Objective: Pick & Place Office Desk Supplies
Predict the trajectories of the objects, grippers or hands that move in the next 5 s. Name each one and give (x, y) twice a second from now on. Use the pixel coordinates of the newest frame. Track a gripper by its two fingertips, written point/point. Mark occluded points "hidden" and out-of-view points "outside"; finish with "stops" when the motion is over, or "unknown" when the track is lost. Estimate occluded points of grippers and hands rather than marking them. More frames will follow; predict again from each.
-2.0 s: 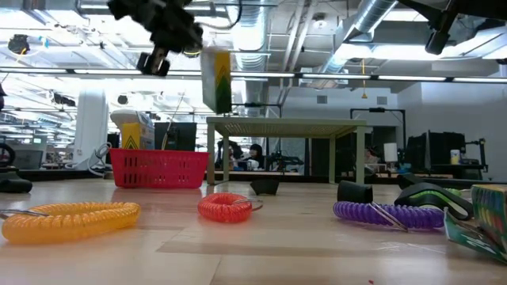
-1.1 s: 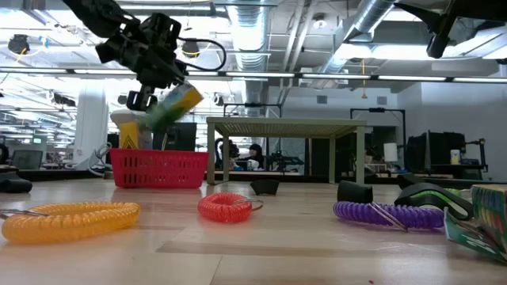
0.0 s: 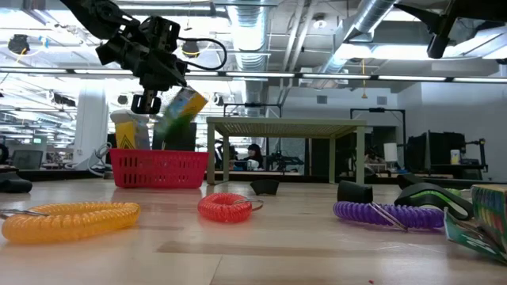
yellow and green crayon box: (180, 115) (177, 127) (173, 139) (181, 150) (189, 161) stops
robot's left gripper: (185, 85)/(185, 85) (176, 102)/(176, 102) (172, 106)/(172, 106) (162, 123)/(165, 118) (148, 101)/(155, 87) (173, 63)/(176, 47) outside outside outside outside outside
robot's right gripper: outside/(394, 4) outside/(394, 4) outside/(394, 5) outside/(394, 5) outside/(394, 5) outside/(393, 10) outside/(393, 9) outside outside outside outside

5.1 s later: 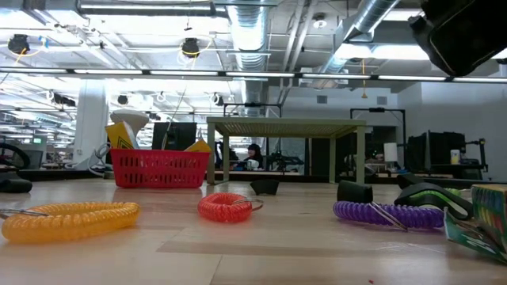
yellow and green crayon box: (493, 222) (493, 222) (493, 222) (493, 222) (486, 221) (452, 217) (418, 214) (404, 212) (404, 212) (391, 213) (366, 214)
red coil keychain: (227, 207) (227, 207) (227, 207) (227, 207) (226, 207) (223, 207) (219, 207) (218, 207) (218, 207) (216, 206) (211, 205)
purple coil keychain: (388, 215) (388, 215) (388, 215) (388, 215) (380, 214) (341, 210) (302, 206) (287, 204) stops
robot's left gripper: outside outside outside outside outside outside outside outside outside (200, 122)/(239, 71) (178, 143)/(219, 96)
robot's right gripper: outside (412, 38)/(421, 91) (456, 75)/(422, 113) outside outside outside outside (492, 119)/(474, 139) (504, 193)/(489, 198) (414, 182)/(411, 192) (455, 199)/(447, 211)

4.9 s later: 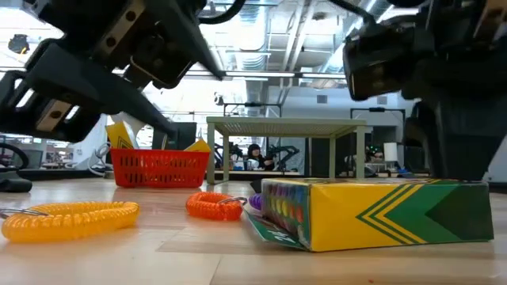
yellow and green crayon box: (374, 214) (335, 213) (301, 212) (299, 213) (305, 214) (305, 214) (289, 187) (238, 133) (216, 101) (221, 85) (187, 115)
orange coil keychain: (71, 222) (73, 218) (83, 207) (79, 223) stops
red coil keychain: (215, 206) (196, 204) (189, 203) (189, 202) (188, 202) (187, 201) (185, 199) stops
purple coil keychain: (285, 203) hidden hidden hidden hidden hidden (300, 196) stops
robot's left gripper: (175, 135)/(217, 86) (161, 206)/(204, 166) (171, 221)/(208, 192) (179, 221)/(198, 207) (194, 241)/(213, 227) (205, 250)/(208, 249) (213, 201)/(213, 200) (234, 82)/(234, 82) (231, 42)/(231, 42) (208, 58)/(208, 58) (192, 83)/(192, 83)
robot's right gripper: (457, 190)/(449, 201) (437, 202)/(434, 219) (405, 180)/(407, 203) (402, 178)/(404, 201) (401, 175)/(403, 199) (395, 173)/(398, 197) (396, 171)/(399, 196) (394, 158)/(397, 186) (396, 147)/(399, 178) (378, 133)/(383, 167) (368, 118)/(374, 155)

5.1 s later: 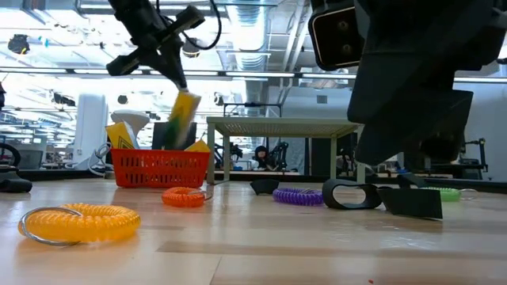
yellow and green crayon box: (180, 121) (177, 127) (170, 137) (165, 147) (168, 154) (166, 154) (164, 154) stops
yellow and green crayon box: (128, 152) (128, 152) (127, 152) (127, 152) (126, 152) (123, 152) (121, 151) stops
robot's left gripper: (186, 88)/(186, 88) (181, 91)/(181, 91) (165, 103)/(165, 103) (175, 110)/(181, 106) (202, 100)/(203, 98) (204, 129)/(204, 129) (182, 132)/(182, 132) (179, 132)/(179, 132) (186, 81)/(186, 81) (60, 18)/(60, 18) outside
robot's right gripper: (366, 116)/(372, 154) (342, 113)/(351, 149) (345, 110)/(356, 147) (345, 110)/(355, 147) (328, 111)/(339, 146) (314, 109)/(325, 144) (306, 120)/(318, 150) (298, 120)/(310, 149) (297, 122)/(311, 151) (255, 61)/(269, 95) outside

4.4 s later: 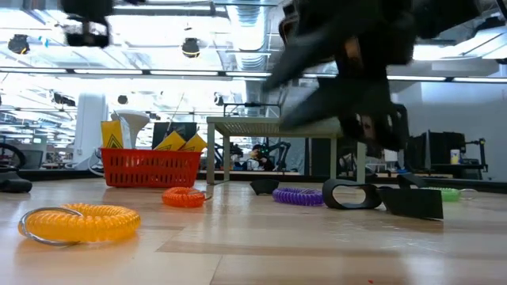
black looped strap: (13, 184) (13, 184) (13, 184) (28, 179) (53, 170) (73, 164) hidden hidden hidden hidden hidden
robot's left gripper: (100, 22)/(100, 22) outside outside/(20, 154) (5, 189)/(35, 181) (19, 190)/(22, 189) (118, 95)/(118, 95) outside outside outside outside outside
robot's right gripper: (273, 89)/(287, 122) outside outside outside outside outside outside outside outside outside outside

